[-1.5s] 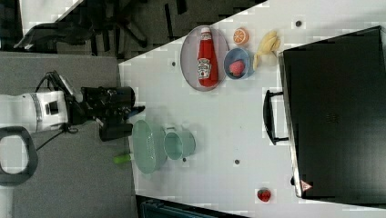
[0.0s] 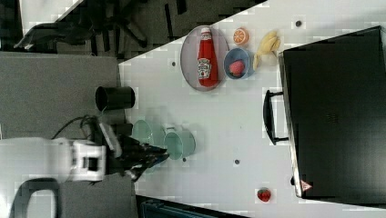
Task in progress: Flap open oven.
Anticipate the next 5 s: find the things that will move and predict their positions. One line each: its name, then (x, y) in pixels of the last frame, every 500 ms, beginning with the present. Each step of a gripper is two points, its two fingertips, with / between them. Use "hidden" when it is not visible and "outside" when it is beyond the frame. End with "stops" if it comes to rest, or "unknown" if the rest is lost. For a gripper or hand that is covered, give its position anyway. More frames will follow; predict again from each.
oven door with black handle: (285, 115) (285, 115) (285, 115) (285, 115) (285, 115) (285, 115) (281, 116) (275, 115) (271, 115) stops
robot gripper: (169, 155)/(134, 181) (205, 146)/(179, 164) (241, 137)/(224, 148) (277, 127)/(269, 131) (282, 123)/(275, 126) (285, 120)/(280, 121) (276, 115)/(272, 116) (266, 116)/(263, 117) (259, 119)/(255, 119) (258, 120)/(252, 121) (237, 112)/(224, 120)

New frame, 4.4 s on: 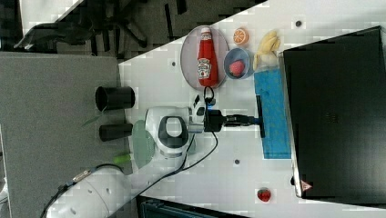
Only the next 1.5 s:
robot gripper: (262, 121)/(258, 122) (241, 114)/(230, 120) (221, 106)/(202, 118) (193, 102)/(167, 122)

